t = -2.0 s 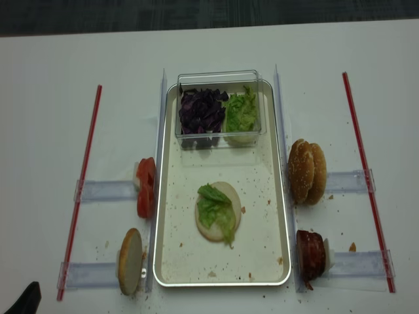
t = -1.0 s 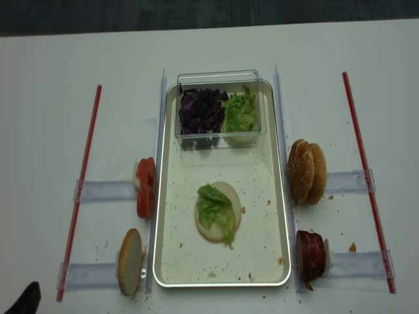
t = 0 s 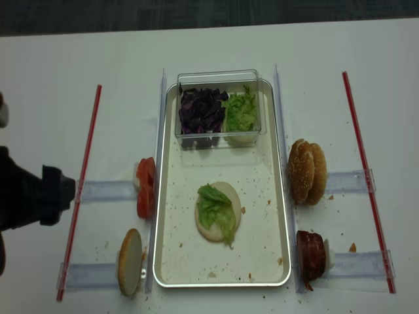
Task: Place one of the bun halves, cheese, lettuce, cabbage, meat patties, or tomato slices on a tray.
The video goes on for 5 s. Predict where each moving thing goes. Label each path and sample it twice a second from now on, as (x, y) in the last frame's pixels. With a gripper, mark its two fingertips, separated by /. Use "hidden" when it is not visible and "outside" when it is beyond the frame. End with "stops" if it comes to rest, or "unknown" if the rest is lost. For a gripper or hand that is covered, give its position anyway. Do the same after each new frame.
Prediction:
black robot gripper: (69, 184)/(75, 187) (70, 175)/(95, 176) (69, 175)/(107, 175) (75, 172)/(112, 172) (92, 172)/(129, 174) (116, 178)/(151, 184) (128, 182)/(160, 187) (140, 186)/(168, 191) (143, 189)/(169, 193) (144, 189)/(162, 193) (145, 189)/(155, 190)

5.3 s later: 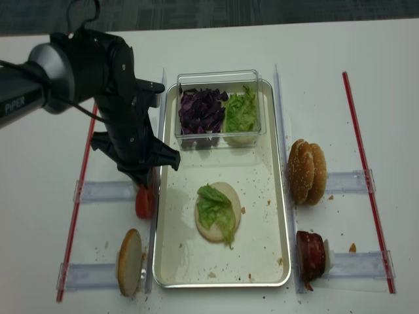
red tomato slice: (149, 186) (148, 181) (147, 177) (147, 170) (153, 165) (176, 160) (197, 155) (210, 159) (213, 187) (216, 202) (219, 209)
black robot gripper: (147, 188)/(151, 188) (146, 182)/(150, 182) (145, 175)/(149, 175) (145, 167)/(148, 166) (151, 162)/(154, 161) (172, 159)/(176, 158) (192, 156)/(196, 154) (204, 161)/(209, 159) (208, 188)/(213, 186) (212, 202)/(216, 200) (215, 208)/(219, 206)

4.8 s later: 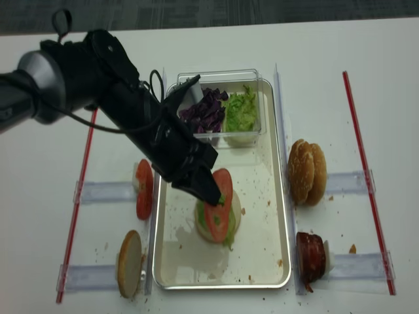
red tomato slice: (218, 205) (221, 214) (220, 210) (219, 204) (217, 197) (218, 199) (218, 199) (218, 200) (216, 201) (214, 203) (212, 203)
black robot gripper: (214, 205)/(218, 203) (216, 213)/(220, 211) (216, 209)/(220, 207) (215, 202)/(219, 200) (213, 196)/(217, 194) (213, 197)/(217, 196) (213, 198)/(217, 196) (213, 198)/(218, 196) (208, 198)/(222, 196) (202, 198)/(226, 196) (198, 198)/(230, 195)

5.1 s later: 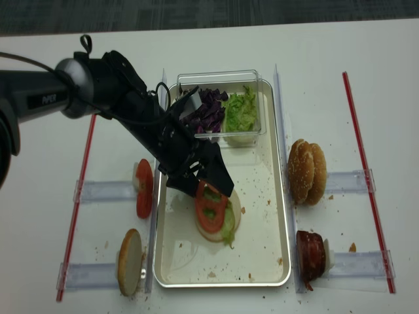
black robot gripper: (198, 198)/(230, 195) (197, 198)/(230, 196) (190, 190)/(223, 196) (178, 167)/(212, 189) (167, 149)/(203, 182) (158, 141)/(193, 175) (130, 132)/(168, 160) (90, 126)/(133, 143) (74, 126)/(119, 134) (75, 124)/(120, 129) (68, 118)/(115, 123)

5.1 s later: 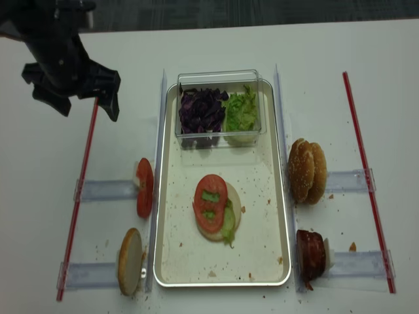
black robot gripper: (67, 116)/(115, 122) (64, 164)/(95, 165) (65, 240)/(83, 225) (48, 278)/(71, 262) (47, 283)/(55, 281) (45, 286)/(50, 287) (44, 287)/(50, 287) (43, 285)/(49, 285) (40, 281)/(45, 282) stops

